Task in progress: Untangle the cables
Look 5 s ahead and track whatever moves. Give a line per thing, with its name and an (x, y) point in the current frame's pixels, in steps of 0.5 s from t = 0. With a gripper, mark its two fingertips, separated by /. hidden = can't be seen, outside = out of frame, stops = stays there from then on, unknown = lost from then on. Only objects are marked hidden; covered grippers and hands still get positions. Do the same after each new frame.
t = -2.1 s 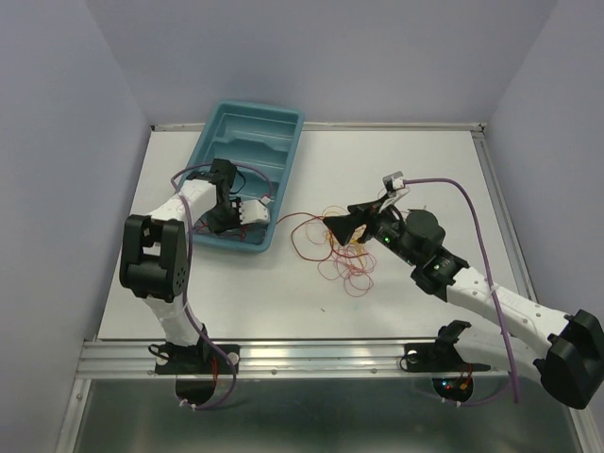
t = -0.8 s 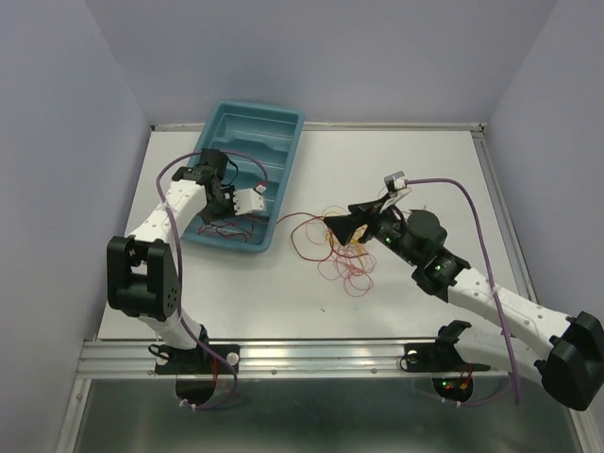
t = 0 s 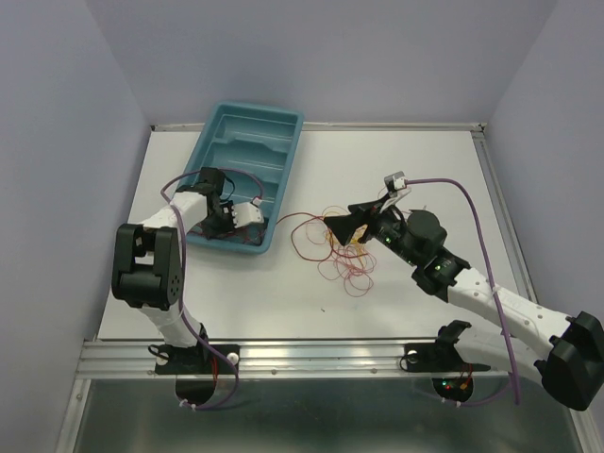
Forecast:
thick red cable: (318, 236) (318, 236) (318, 236) (318, 236) (318, 236) (317, 237) (316, 240) (310, 235) (302, 218) (288, 224) (290, 241)
tangle of thin red wires: (350, 257) (350, 257) (350, 257) (350, 257) (348, 255) (343, 255) (339, 257) (334, 255) (313, 248) (288, 262) (275, 274)
thin yellow wire: (339, 230) (339, 230) (339, 230) (339, 230) (337, 228) (334, 228) (332, 230) (327, 213) (324, 162) (280, 117) (282, 115)
thick yellow cable: (349, 239) (349, 239) (349, 239) (349, 239) (346, 235) (342, 232) (341, 234) (334, 226) (316, 205) (281, 202) (282, 215)
robot's left gripper: (217, 234)/(217, 234) (213, 199)/(216, 211) (236, 181)/(245, 202) (293, 157)/(309, 174) (282, 172)/(300, 185) (302, 182)/(316, 201) (318, 201)/(326, 221) (325, 202)/(325, 202) (335, 128)/(335, 128) (269, 65)/(269, 65) (293, 74)/(293, 74)
robot's right gripper: (324, 218)/(346, 207) (324, 218)/(346, 207) (328, 213)/(354, 210) (340, 219)/(357, 218) (341, 215)/(341, 215) (337, 206)/(337, 206) (330, 213)/(330, 213) (325, 231)/(343, 214) (323, 232)/(328, 229) (378, 208)/(379, 208) (325, 240)/(337, 217)

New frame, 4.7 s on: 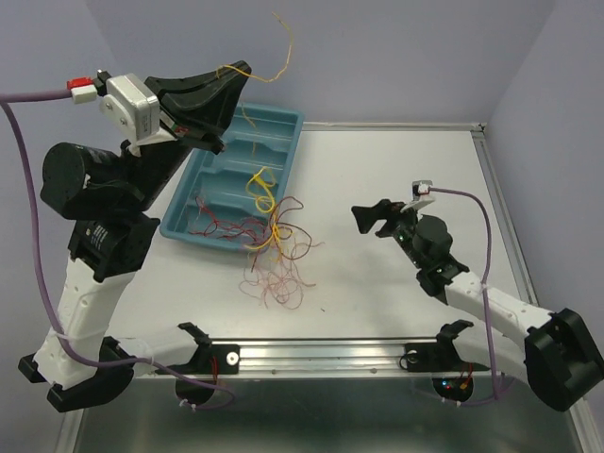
thick red cable: (282, 229) (294, 247) (304, 246) (376, 228) (427, 228) (401, 233) (394, 234) stops
tangle of thin red wires: (276, 275) (275, 273) (280, 265) (349, 225) (398, 218) (384, 223) stops
thin yellow wire: (259, 109) (294, 118) (309, 116) (249, 103) (144, 91) (237, 110) (253, 133) (239, 155) (232, 171) (229, 184) (227, 188)
thick yellow cable: (266, 210) (290, 218) (305, 211) (373, 196) (426, 205) (403, 214) (396, 217) stops
robot's left gripper: (258, 62)/(258, 62) (309, 81)/(309, 81) (306, 70)/(306, 70) (246, 41)/(246, 41) (67, 15)/(67, 15) (233, 60)/(233, 60) (218, 80)/(218, 80) (221, 119)/(221, 119) (229, 153)/(229, 153) (241, 178)/(241, 178) (233, 194)/(235, 198)
robot's right gripper: (353, 206)/(377, 205) (312, 256)/(322, 230) (288, 245)/(300, 229) (366, 194)/(366, 194) (409, 203)/(409, 203) (379, 194)/(397, 200) (371, 195)/(389, 200) (368, 199)/(386, 204) (368, 198)/(386, 202) (366, 200)/(384, 204) (363, 203)/(381, 206)

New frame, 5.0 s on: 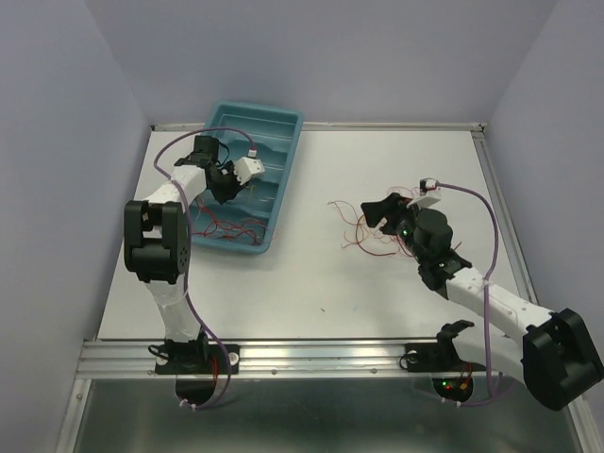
thick red cable: (393, 236) (393, 236) (393, 236) (380, 238) (372, 238) (380, 237) (386, 237) (386, 237) (387, 237) (392, 246) (393, 244)
tangle of thin red wires: (382, 223) (382, 223) (382, 223) (372, 226) (362, 229) (365, 231) (371, 232) (372, 232) (371, 228) (361, 236) (349, 223)
thick yellow cable: (396, 220) (396, 220) (392, 217) (372, 215) (354, 216) (358, 223) (364, 227) (367, 229) (370, 225) (364, 215) (342, 149)
robot's left gripper: (233, 194)/(235, 198) (227, 167)/(236, 184) (299, 161)/(312, 185) (309, 187)/(323, 206) (321, 188)/(333, 208) (335, 203)/(346, 219) (347, 215)/(354, 230) (351, 220)/(357, 237) (356, 230)/(356, 230) (354, 201)/(354, 201) (338, 139)/(338, 139)
robot's right gripper: (363, 203)/(381, 206) (377, 200)/(399, 213) (387, 212)/(406, 225) (387, 223)/(387, 223) (365, 210)/(365, 210) (390, 200)/(390, 200) (390, 201)/(390, 201) (390, 201)/(390, 201) (393, 201)/(393, 201) (409, 213)/(409, 213) (412, 214)/(412, 214)

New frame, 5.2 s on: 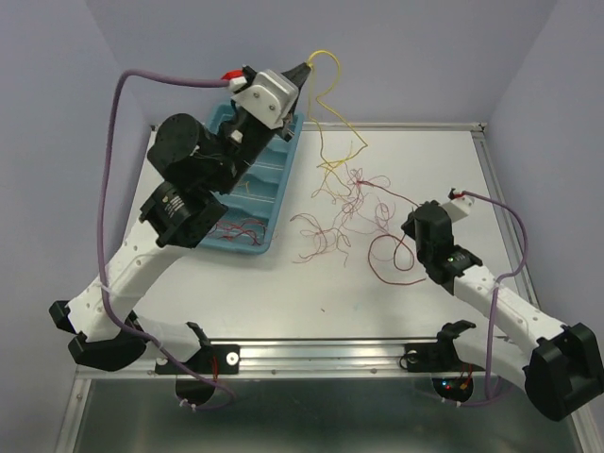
thick red cable: (394, 243) (384, 243) (375, 243) stops
tangle of thin red wires: (343, 217) (344, 216) (342, 221) (342, 226) (350, 229) (356, 232) stops
thick yellow cable: (331, 118) (339, 112) (351, 117) (347, 123) (298, 134) (269, 133) (274, 105) (231, 121) (216, 148) (222, 167) (226, 185)
robot's left gripper: (308, 65)/(308, 65) (314, 40)/(314, 40) (346, 62)/(346, 62) (346, 59)/(346, 59) (218, 28)/(218, 28) (268, 48)/(268, 48) (237, 38)/(237, 38) (201, 69)/(201, 69) (202, 99)/(202, 99) (218, 131)/(218, 131) (223, 165)/(223, 165)
robot's right gripper: (413, 213)/(413, 213) (375, 213)/(399, 212) (347, 227)/(365, 214) (361, 215)/(361, 215) (416, 223)/(416, 223) (390, 200)/(414, 209) (384, 205)/(408, 212) (382, 205)/(406, 213) stops

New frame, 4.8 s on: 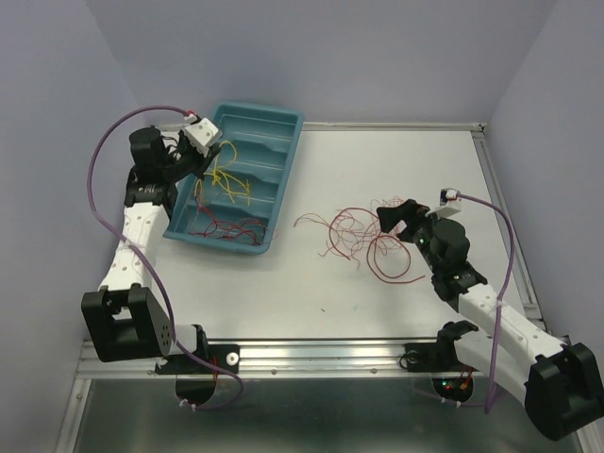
thick yellow cable: (223, 176) (230, 194) stops
robot's left gripper: (220, 148)/(220, 148) (224, 186)/(224, 186) (244, 197)/(244, 197) (236, 170)/(236, 170) (237, 198)/(237, 198) (239, 192)/(239, 199) (232, 146)/(242, 174) (282, 131)/(297, 161) (297, 170)/(309, 193) (316, 188)/(326, 214) (317, 189)/(326, 218)
robot's right gripper: (379, 207)/(403, 213) (378, 208)/(402, 214) (377, 207)/(401, 213) (376, 208)/(399, 214) (374, 208)/(395, 213) (373, 209)/(394, 213) (373, 213)/(397, 221) (385, 214)/(397, 218) (387, 216)/(387, 216) (359, 206)/(359, 206) (346, 222)/(346, 222)

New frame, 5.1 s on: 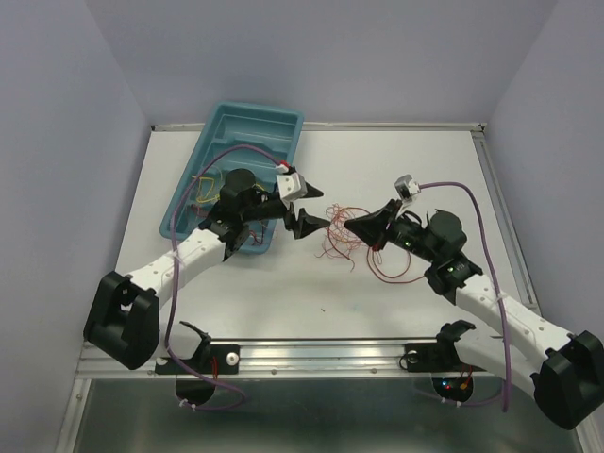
tangle of thin red wires: (343, 232) (341, 236) (334, 234) (335, 224) (337, 214) (336, 201) (337, 212) (339, 222) (340, 233) (337, 244) (339, 249)
robot's left gripper: (323, 194)/(330, 222) (343, 210)/(343, 210) (351, 197)/(351, 197) (364, 171)/(364, 171) (329, 86)/(329, 86) (279, 57)/(279, 57) (256, 43)/(256, 43) (303, 80)/(303, 80) (337, 154)/(337, 154) (349, 204)/(349, 204) (363, 217)/(363, 217)
robot's right gripper: (343, 224)/(343, 224) (337, 233)/(349, 219) (338, 238)/(353, 219) (346, 225)/(347, 223) (353, 216)/(353, 216) (376, 216)/(404, 226) (400, 217)/(426, 235) (382, 210)/(409, 212) (392, 205)/(419, 200) (349, 239)/(364, 217) (348, 239)/(352, 228)

